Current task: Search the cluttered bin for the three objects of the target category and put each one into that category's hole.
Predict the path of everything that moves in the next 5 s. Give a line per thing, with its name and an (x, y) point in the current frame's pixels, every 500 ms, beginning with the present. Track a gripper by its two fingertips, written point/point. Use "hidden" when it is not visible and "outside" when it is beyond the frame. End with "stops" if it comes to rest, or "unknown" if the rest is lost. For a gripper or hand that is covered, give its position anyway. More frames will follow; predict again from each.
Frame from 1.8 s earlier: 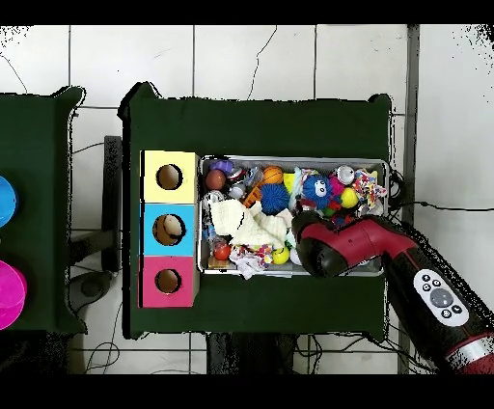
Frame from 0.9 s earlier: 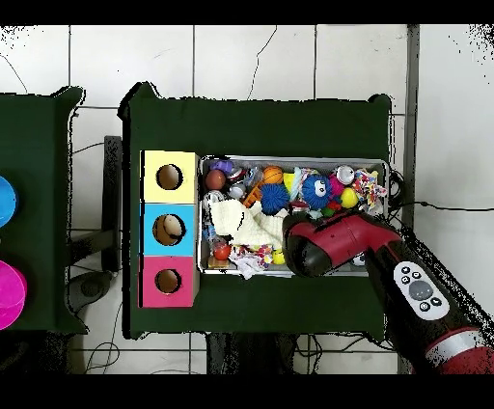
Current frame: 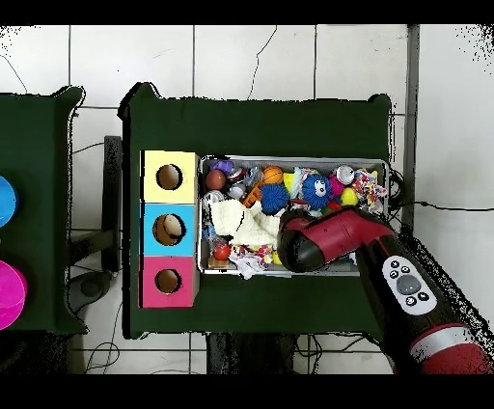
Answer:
blue spiky ball with face: (317, 190) (317, 190) (318, 190) (317, 192) (316, 195) (315, 197) (315, 196) (316, 196) (316, 199) (318, 201) (322, 204)
light blue cloth: (299, 189) (299, 190) (299, 193) (298, 197) (297, 200) (297, 201) (297, 201) (297, 202) (298, 208) (299, 213) (300, 222)
crumpled polka-dot paper: (310, 184) (310, 184) (310, 185) (309, 187) (308, 189) (308, 191) (308, 191) (308, 191) (307, 196) (308, 199) (310, 202)
gripper: (293, 208)/(294, 205) (299, 211)/(301, 198) (307, 213)/(310, 200) (306, 216)/(309, 203) (307, 213)/(309, 206) (308, 210)/(308, 209) (308, 210)/(308, 209) (309, 211)/(309, 211) (309, 216)/(310, 216) (311, 219)/(312, 218) (313, 221)/(314, 220)

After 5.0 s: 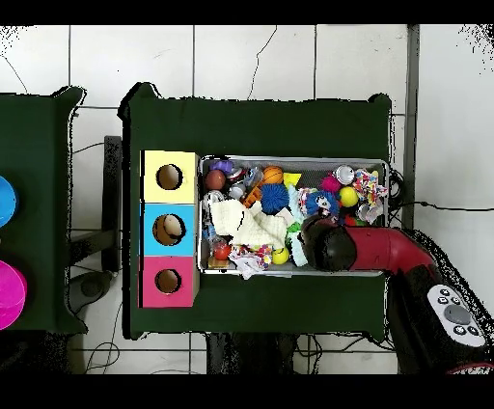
blue spiky ball with face: (322, 204) (320, 203) (318, 198) (321, 198) (333, 212) (333, 226) (329, 230) (328, 231) (327, 231) (322, 208) (323, 212)
light blue cloth: (300, 222) (297, 225) (292, 220) (292, 220) (305, 231) (304, 243) (300, 247) (299, 248) (298, 248) (295, 250) (295, 250)
crumpled polka-dot paper: (310, 202) (309, 201) (305, 196) (307, 196) (319, 208) (319, 222) (315, 227) (313, 228) (313, 228) (306, 209) (307, 199)
multicolored spiky caterpillar toy: (330, 195) (329, 195) (324, 192) (319, 191) stops
gripper: (313, 221)/(314, 220) (309, 218)/(310, 217) (302, 209)/(302, 208) (309, 213)/(310, 212) (323, 229)/(323, 228) (322, 242)/(323, 241) (317, 248)/(318, 248) (317, 248)/(318, 248) (317, 248)/(317, 247) (310, 251)/(320, 240) (309, 250)/(319, 239)

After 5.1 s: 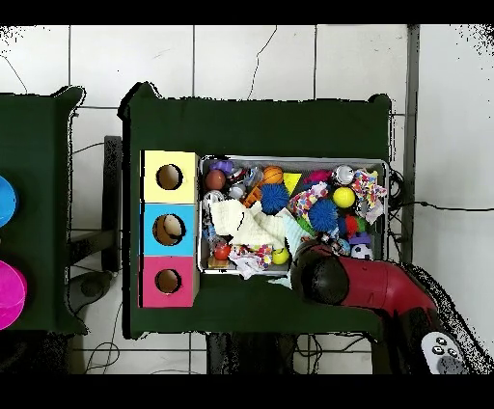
gripper: (309, 250)/(320, 239) (315, 247)/(326, 237) (316, 244)/(327, 234) (314, 243)/(324, 233) (310, 247)/(319, 237) (310, 245)/(319, 234) (312, 240)/(312, 240) stops

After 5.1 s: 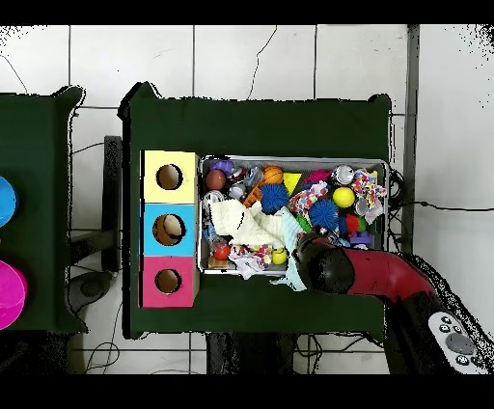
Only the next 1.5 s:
gripper: (309, 237)/(309, 237) (310, 236)/(310, 236) (315, 235)/(315, 235) (315, 237)/(318, 233)

